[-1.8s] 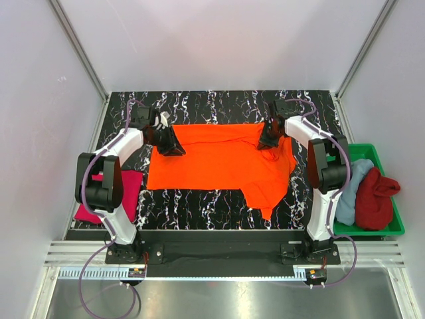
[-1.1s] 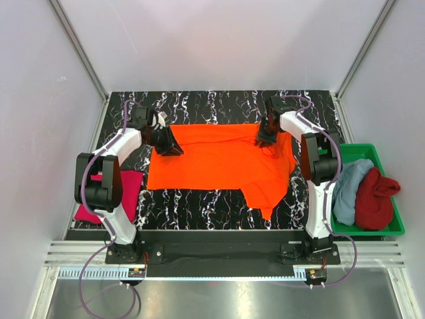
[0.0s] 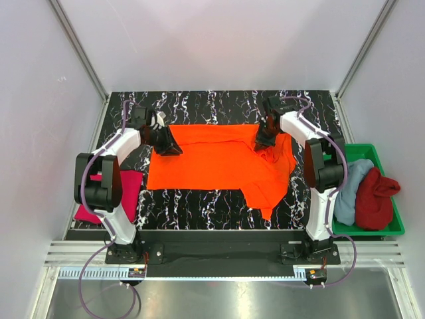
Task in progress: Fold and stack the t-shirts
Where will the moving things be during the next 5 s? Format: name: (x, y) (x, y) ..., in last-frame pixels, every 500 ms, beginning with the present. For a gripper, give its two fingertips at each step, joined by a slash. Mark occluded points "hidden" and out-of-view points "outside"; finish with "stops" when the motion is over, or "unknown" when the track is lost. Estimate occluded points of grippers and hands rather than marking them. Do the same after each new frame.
robot's left gripper: (179, 153)/(182, 152) (174, 152)/(177, 150) (173, 147)/(176, 145) (175, 138)/(178, 135) (172, 133)/(174, 130) (169, 135)/(171, 131) (167, 132)/(169, 128) (166, 131)/(171, 125) (223, 147)/(228, 144) (236, 155)/(241, 149) (241, 155)/(246, 150)
robot's right gripper: (255, 150)/(255, 150) (249, 160)/(249, 160) (262, 156)/(268, 160) (275, 122)/(285, 129) (275, 118)/(282, 123) (282, 123)/(282, 123) (287, 124)/(287, 124) (293, 124)/(304, 131) (278, 152)/(284, 159) (272, 156)/(277, 163) (271, 160)/(276, 167)

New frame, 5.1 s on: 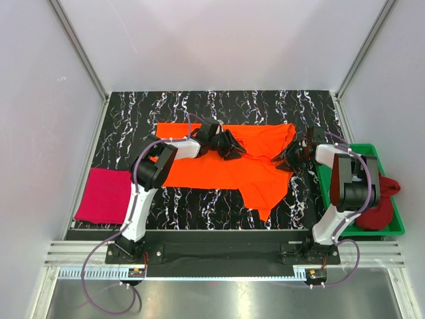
orange t-shirt: (227, 160) (227, 160) (227, 160) (227, 160) (227, 161) (227, 162) (227, 162) (227, 162) (227, 161) (232, 151) (232, 151)
robot's left gripper: (241, 155)/(246, 151) (241, 155)/(246, 151) (244, 152)/(246, 150) (246, 148)/(246, 148) (244, 152)/(244, 152) (240, 156)/(241, 155) (211, 140)/(215, 137) (177, 122)/(180, 120) (171, 128)/(173, 125) (172, 123)/(173, 120) (169, 120)/(174, 115)
robot's right gripper: (272, 160)/(276, 167) (271, 164)/(275, 169) (272, 164)/(274, 167) (274, 163)/(274, 163) (276, 164)/(276, 164) (275, 173)/(275, 173) (282, 139)/(288, 145) (285, 124)/(286, 125) (285, 131)/(287, 132) (289, 115)/(291, 117) (293, 103)/(311, 113)

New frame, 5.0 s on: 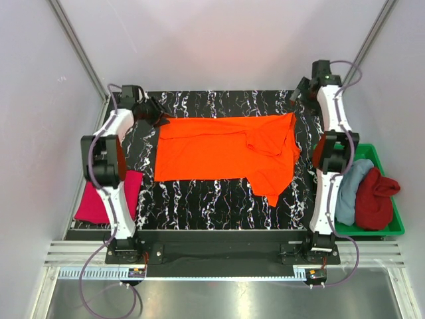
robot's left gripper: (170, 121)/(174, 116) (175, 175)/(182, 171) (175, 197)/(180, 193) (176, 197)/(181, 193) (180, 189)/(186, 185) (210, 192)/(218, 190) (210, 188)/(219, 185) (185, 181)/(193, 176) (173, 174)/(181, 168) (173, 169)/(180, 164) (167, 169)/(174, 163)
robot's right gripper: (293, 103)/(310, 113) (271, 137)/(291, 146) (261, 192)/(261, 192) (255, 189)/(255, 189) (232, 193)/(236, 194) (260, 195)/(268, 201) (271, 193)/(277, 198) (286, 178)/(293, 183) (286, 166)/(296, 172) (283, 154)/(288, 157) (287, 142)/(303, 149)

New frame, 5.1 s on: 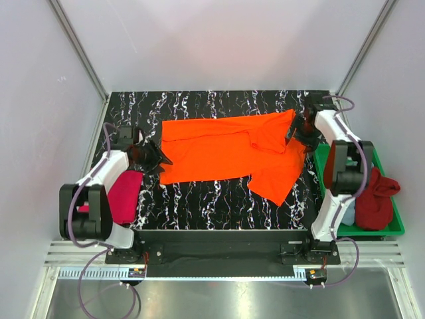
robot's left gripper: (165, 170)/(172, 163) (155, 186)/(160, 179) (156, 187)/(161, 180) (157, 185)/(162, 179) (161, 181)/(161, 181) (163, 179)/(163, 179) (164, 178)/(164, 178) (164, 178)/(164, 178) (162, 181)/(162, 181) (160, 187)/(160, 187) (158, 168)/(158, 168)
robot's right gripper: (287, 144)/(303, 151) (268, 176)/(284, 185) (267, 177)/(283, 187) (268, 181)/(283, 193) (275, 188)/(285, 200) (278, 200)/(285, 208) (278, 199)/(283, 206) (280, 200)/(280, 200) (286, 194)/(286, 194) (290, 196)/(290, 196) (287, 156)/(287, 156)

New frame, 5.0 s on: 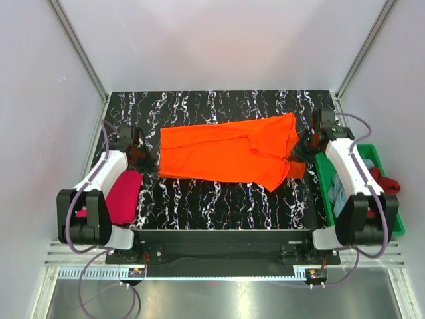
orange t-shirt: (234, 152) (232, 146) (232, 144) stops
robot's left gripper: (158, 170)/(158, 170) (161, 158)/(161, 158) (158, 152)/(158, 152) (157, 153)/(157, 153) (157, 147)/(157, 147) (156, 147)/(156, 147) (158, 146)/(158, 146) (158, 145)/(159, 143) (151, 139)/(157, 136) (172, 157)/(176, 155) (168, 161)/(172, 159)
robot's right gripper: (288, 159)/(288, 159) (281, 125)/(281, 125) (279, 119)/(279, 119) (285, 120)/(285, 120) (287, 118)/(287, 118) (287, 116)/(287, 116) (286, 120)/(286, 120) (285, 117)/(285, 117) (285, 122)/(297, 132) (288, 150)/(301, 158) (293, 150)/(304, 157)

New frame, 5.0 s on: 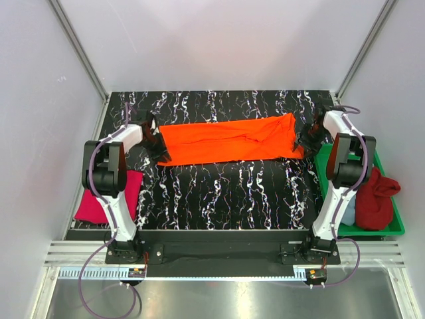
robot's left gripper: (167, 162)/(171, 160) (167, 162)/(170, 160) (166, 153)/(171, 151) (169, 157)/(174, 155) (172, 158)/(176, 156) (172, 157)/(177, 155) (174, 159)/(178, 157) (174, 160)/(179, 158) (175, 161)/(179, 159) (176, 161)/(180, 160) (177, 155)/(181, 153)
robot's right gripper: (294, 151)/(304, 157) (304, 154)/(304, 154) (296, 136)/(306, 142) (266, 144)/(268, 146) (265, 135)/(266, 136) (259, 113)/(264, 116) (258, 132)/(268, 140) (254, 125)/(264, 133) (252, 127)/(253, 128) (246, 120)/(247, 120) (261, 124)/(273, 133)

